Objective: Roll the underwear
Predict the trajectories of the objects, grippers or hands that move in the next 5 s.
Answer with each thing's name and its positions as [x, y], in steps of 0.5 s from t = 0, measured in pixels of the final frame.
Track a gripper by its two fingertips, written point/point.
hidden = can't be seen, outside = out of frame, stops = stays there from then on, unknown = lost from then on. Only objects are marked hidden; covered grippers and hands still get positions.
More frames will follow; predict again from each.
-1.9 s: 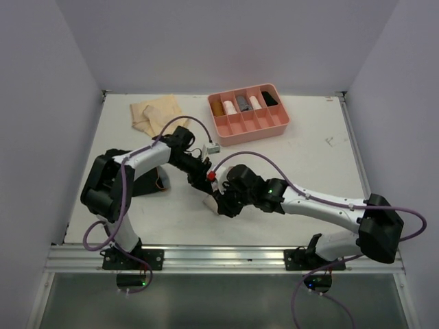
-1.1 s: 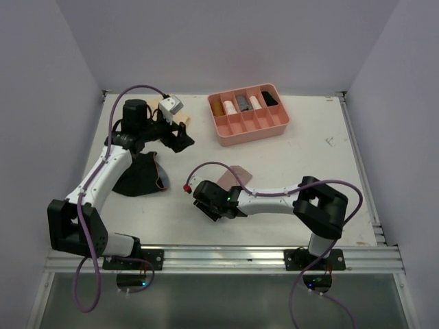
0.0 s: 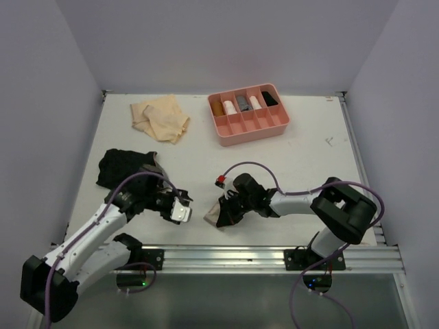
robot's left gripper: [193, 201]/[189, 216] [212, 216]/[206, 228] [213, 218]/[209, 225] [211, 224]/[211, 224] [211, 225]/[211, 225] [212, 221]/[212, 221] [212, 220]/[212, 221] [212, 220]/[212, 220] [212, 219]/[212, 220] [208, 183]/[209, 187] [172, 113]/[184, 136]
robot's right gripper: [217, 225]/[217, 225] [218, 225]/[218, 225] [218, 226]/[218, 226] [220, 217]/[225, 214] [242, 169]/[252, 165] [247, 187]/[253, 182] [221, 220]/[224, 211] [212, 225]/[215, 214] [216, 221]/[217, 221] stops

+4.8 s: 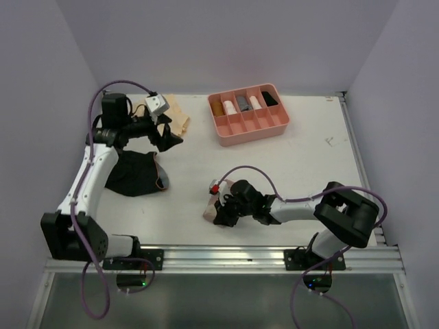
dusty pink underwear: [222, 203] [219, 205] [220, 205] [220, 205] [221, 204] [223, 204] [220, 204] hidden hidden [214, 206] [209, 211]
robot's left gripper: [173, 122]/[183, 140] [191, 174]/[190, 192] [205, 216]/[200, 226] [208, 214]/[204, 222] [208, 221]/[208, 221] [211, 222]/[211, 222] [212, 219]/[212, 219] [208, 224]/[208, 224] [208, 224]/[208, 224] [207, 222]/[207, 223] [195, 159]/[196, 165]
robot's right gripper: [215, 222]/[215, 222] [211, 223]/[212, 222] [209, 223]/[209, 223] [210, 223]/[210, 223] [216, 213]/[219, 210] [236, 178]/[241, 173] [248, 193]/[251, 189] [221, 221]/[224, 211] [209, 230]/[211, 219] [209, 225]/[209, 224] [204, 228]/[204, 228]

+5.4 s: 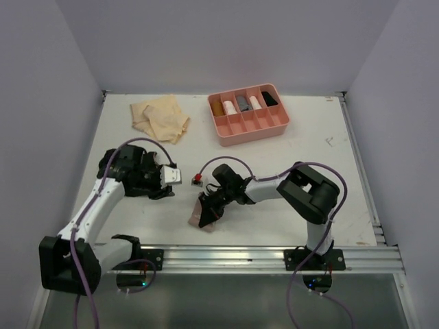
dusty pink underwear: [205, 212] [208, 212] [209, 210] [213, 209] [216, 208] [212, 208] hidden hidden hidden [201, 212] [202, 211]
robot's left gripper: [175, 185]/[175, 194] [194, 214]/[190, 225] [200, 221]/[198, 225] [204, 219]/[203, 223] [210, 219]/[209, 222] [208, 218]/[208, 219] [206, 221]/[206, 221] [205, 220]/[205, 221] [201, 180]/[200, 184] [171, 174]/[172, 183] [189, 212]/[186, 224]
robot's right gripper: [200, 225]/[201, 225] [201, 224]/[201, 224] [201, 224]/[202, 224] [212, 204]/[216, 201] [235, 170]/[243, 164] [229, 211]/[235, 199] [213, 230]/[216, 216] [209, 225]/[209, 222] [205, 224]/[205, 222] [200, 222]/[200, 221] [199, 221]/[200, 221]

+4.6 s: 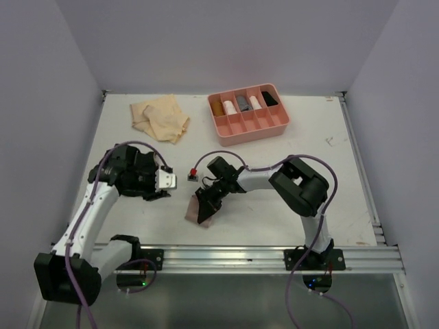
dusty pink underwear: [200, 212] [202, 211] [203, 210] [206, 206] [210, 205] [209, 206] [204, 210] [201, 213] [199, 214] stops
robot's left gripper: [171, 184]/[171, 195] [193, 212]/[190, 223] [196, 217]/[195, 221] [200, 214]/[199, 217] [206, 211]/[205, 214] [207, 211]/[207, 213] [204, 218]/[203, 219] [203, 219]/[203, 219] [201, 208]/[201, 209] [172, 153]/[173, 159] [177, 199]/[176, 212]
robot's right gripper: [199, 222]/[200, 221] [199, 221]/[199, 221] [199, 221]/[200, 221] [205, 199]/[215, 195] [233, 176]/[245, 167] [240, 196]/[242, 193] [212, 222]/[213, 213] [207, 225]/[208, 216] [205, 222]/[205, 220] [201, 223]/[201, 221] [200, 220]/[201, 220]

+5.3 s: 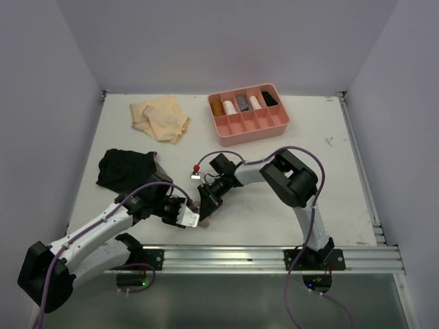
robot's left gripper: [189, 209]/[187, 220] [196, 215]/[194, 222] [201, 214]/[200, 218] [203, 212]/[202, 215] [207, 212]/[207, 214] [205, 214]/[205, 215] [204, 214]/[204, 215] [196, 181]/[197, 185] [176, 180]/[177, 189] [187, 204]/[184, 215] [197, 211]/[192, 223]
robot's right gripper: [201, 220]/[201, 220] [200, 220]/[201, 220] [205, 209]/[210, 207] [229, 170]/[239, 164] [227, 208]/[235, 194] [213, 224]/[218, 206] [212, 220]/[213, 216] [206, 219]/[207, 216] [202, 220]/[203, 218] [202, 221]/[203, 220] [203, 222]/[204, 222]

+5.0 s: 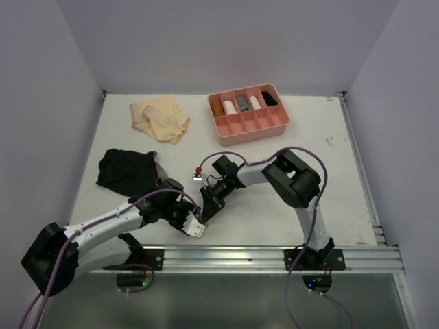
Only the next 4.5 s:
dusty pink underwear: [195, 215] [197, 215] [198, 216] hidden hidden [206, 206] [206, 206] hidden hidden hidden
robot's left gripper: [197, 212]/[192, 223] [197, 211]/[193, 222] [196, 213]/[193, 225] [199, 209]/[196, 221] [199, 214]/[198, 219] [202, 207]/[202, 209] [206, 207]/[205, 208] [207, 207]/[207, 209] [209, 210]/[208, 211] [208, 211]/[208, 212]
robot's right gripper: [203, 222]/[204, 222] [204, 222]/[205, 222] [207, 222]/[208, 221] [207, 222]/[209, 221] [208, 222]/[209, 221] [219, 200]/[226, 195] [227, 194]/[231, 189] [214, 222]/[219, 208] [209, 218]/[214, 203] [210, 218]/[213, 205]

